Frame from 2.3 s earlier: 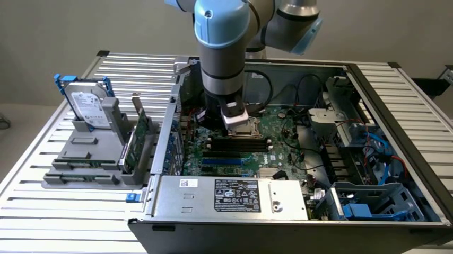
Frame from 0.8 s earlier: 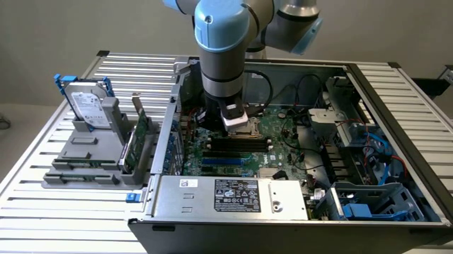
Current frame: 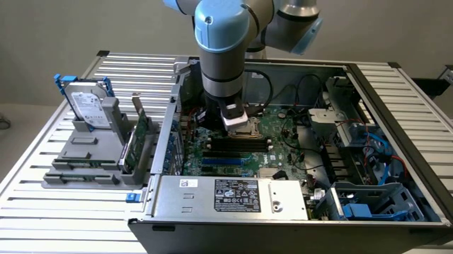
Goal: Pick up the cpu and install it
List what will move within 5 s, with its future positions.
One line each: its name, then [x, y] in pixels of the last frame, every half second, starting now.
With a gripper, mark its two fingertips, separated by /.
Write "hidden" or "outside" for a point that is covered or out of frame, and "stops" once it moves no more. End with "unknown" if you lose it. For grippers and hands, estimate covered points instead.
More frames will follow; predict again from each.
gripper: [224, 134]/[224, 134] [224, 134]/[224, 134] [224, 134]/[224, 134] [224, 134]/[224, 134] [224, 133]/[224, 133] [224, 133]/[224, 133] [224, 133]/[224, 133] [224, 131]/[224, 131] [224, 127]/[224, 127] [224, 121]/[224, 121] [223, 121]/[223, 121]

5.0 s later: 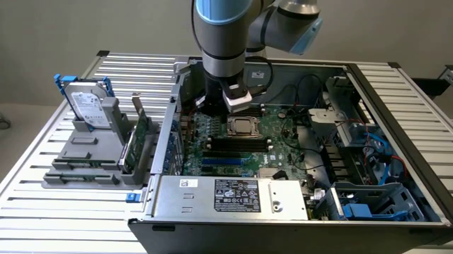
gripper: [223, 121]/[223, 121] [222, 120]/[222, 120] [221, 120]/[221, 120] [219, 120]/[220, 120] [219, 116]/[220, 116] [218, 116]/[219, 116] [217, 116]/[218, 116] [216, 116]/[217, 116] stops

